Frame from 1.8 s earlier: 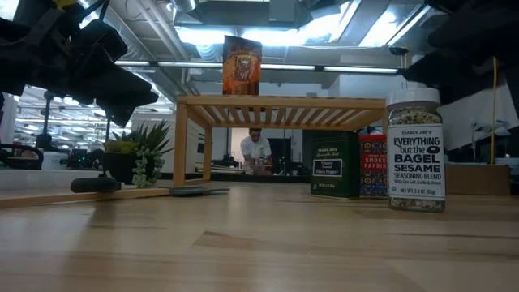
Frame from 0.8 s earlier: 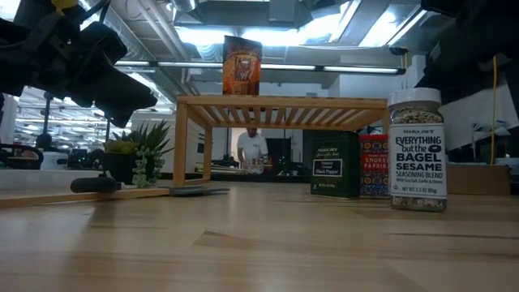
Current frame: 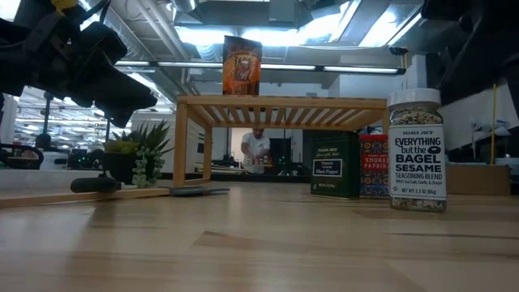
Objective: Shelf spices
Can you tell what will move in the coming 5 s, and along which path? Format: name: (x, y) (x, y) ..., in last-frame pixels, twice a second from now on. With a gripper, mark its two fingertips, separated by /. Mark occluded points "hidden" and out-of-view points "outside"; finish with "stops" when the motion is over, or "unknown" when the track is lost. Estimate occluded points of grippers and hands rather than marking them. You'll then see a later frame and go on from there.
everything bagel seasoning jar: (417, 150) (410, 150) (403, 151) (397, 151) (391, 151) (388, 151) (386, 150) (382, 150) stops
robot's left gripper: (155, 101)/(148, 94) (154, 101)/(148, 94) (154, 101)/(148, 94) (156, 101)/(150, 94) (170, 99)/(167, 97) (174, 98)/(171, 96) (172, 102)/(169, 99) (158, 134)/(154, 132) (126, 128)/(117, 125) (126, 78)/(117, 73) (124, 61)/(115, 56)
robot's right gripper: (453, 79)/(438, 100) (458, 142)/(442, 152) (431, 130)/(421, 141) (419, 129)/(412, 137) (417, 129)/(411, 137) (416, 129)/(411, 136) (412, 124)/(405, 132) (404, 116)/(399, 126) stops

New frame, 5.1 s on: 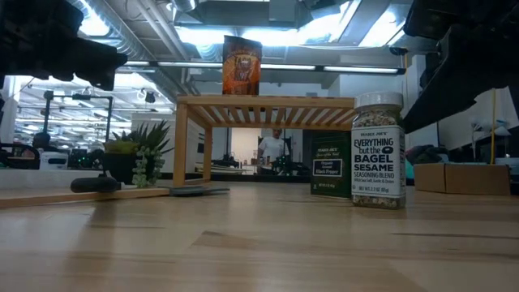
everything bagel seasoning jar: (379, 150) (371, 151) (362, 152) (362, 152) (362, 152) (359, 129) (356, 106) (354, 84) (331, 58) (312, 49) (297, 63)
green black pepper tin: (335, 165) (335, 165) (335, 165) (335, 165) (335, 165) (330, 165) (326, 165) (321, 165) stops
robot's right gripper: (408, 115)/(401, 126) (395, 111)/(393, 121) (387, 106)/(389, 117) (386, 109)/(392, 126) (357, 105)/(366, 128) (344, 130)/(358, 142) (347, 131)/(355, 137) (343, 60)/(350, 73) (334, 30)/(340, 36) (310, 33)/(311, 41) (298, 42)/(298, 49)

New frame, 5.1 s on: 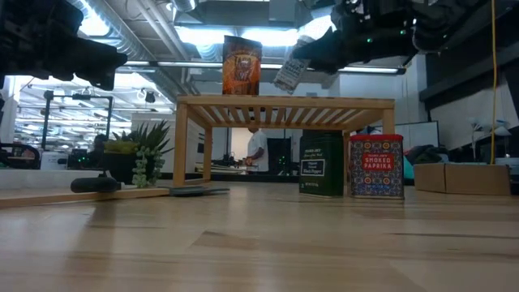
everything bagel seasoning jar: (294, 66) (290, 69) (302, 77) (302, 78) (308, 81) (317, 87) stops
robot's right gripper: (295, 46)/(295, 53) (287, 50)/(287, 56) (287, 49)/(288, 58) (286, 47)/(288, 56) (285, 39)/(286, 48) (311, 47)/(314, 54) (339, 57)/(342, 61) (337, 74)/(338, 75) (335, 73)/(337, 74) (336, 75)/(337, 73) (335, 80)/(334, 76)

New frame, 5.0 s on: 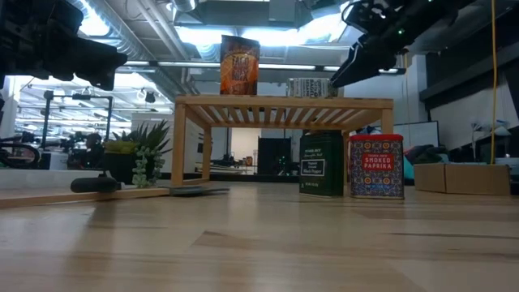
everything bagel seasoning jar: (315, 88) (315, 88) (315, 88) (310, 89) (303, 87) (297, 85) stops
robot's left gripper: (124, 61)/(115, 56) (124, 61)/(115, 56) (124, 61)/(115, 56) (124, 61)/(115, 56) (124, 61)/(115, 56) (124, 61)/(115, 56) (124, 61)/(115, 56) (124, 61)/(115, 56) (123, 11)/(114, 4) (122, 5)/outside (137, 46)/(128, 37)
robot's right gripper: (335, 80)/(334, 76) (333, 81)/(333, 81) (330, 87)/(332, 89) (330, 86)/(332, 88) (328, 83)/(330, 85) (325, 66)/(326, 67) (324, 35)/(324, 37) outside/(331, 1) outside outside/(304, 7) outside/(296, 11)

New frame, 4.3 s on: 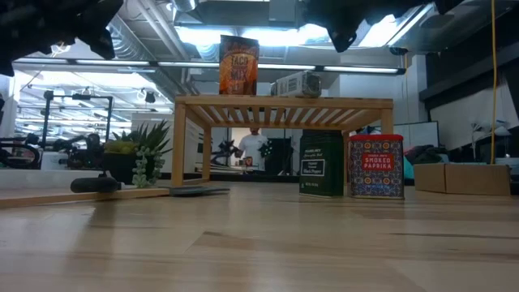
everything bagel seasoning jar: (297, 85) (297, 85) (297, 85) (297, 85) (297, 85) (297, 85) (296, 85) (293, 85) (297, 84) (303, 97) (308, 114)
robot's left gripper: (121, 0)/outside (131, 34)/(122, 26) (155, 57)/(153, 55) (207, 54)/(207, 54) (260, 62)/(260, 62) (294, 70)/(294, 70) (293, 72)/(293, 72) (288, 76)/(288, 76) (287, 77)/(287, 77) (287, 77)/(287, 77) (292, 67)/(292, 67)
robot's right gripper: outside/(305, 8) outside/(298, 5) (300, 18)/(299, 35) (302, 34)/(308, 43) (316, 58)/(324, 61) (320, 64)/(330, 66) (325, 75)/(334, 75) (319, 75)/(327, 76) (307, 72)/(315, 77) (306, 70)/(313, 75) (292, 45)/(300, 54)

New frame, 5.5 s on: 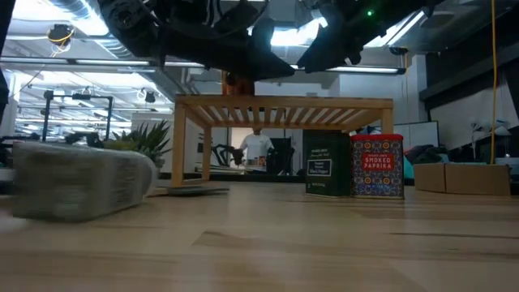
everything bagel seasoning jar: (83, 180) (76, 181) (70, 183) stops
robot's left gripper: (292, 68)/(292, 68) (263, 8)/(263, 8) (167, 22)/(167, 22) (94, 93)/(94, 93) (103, 117)/(103, 117) (105, 116)/(105, 116) (119, 109)/(119, 109) stops
robot's right gripper: (299, 59)/(307, 65) (305, 37)/(303, 57) outside/(327, 29) (386, 101)/(383, 105) (433, 127)/(427, 125) (423, 126)/(419, 121) (431, 152)/(424, 141) (431, 188)/(417, 165) (415, 179)/(402, 157) (399, 190)/(390, 176) (371, 176)/(369, 169)

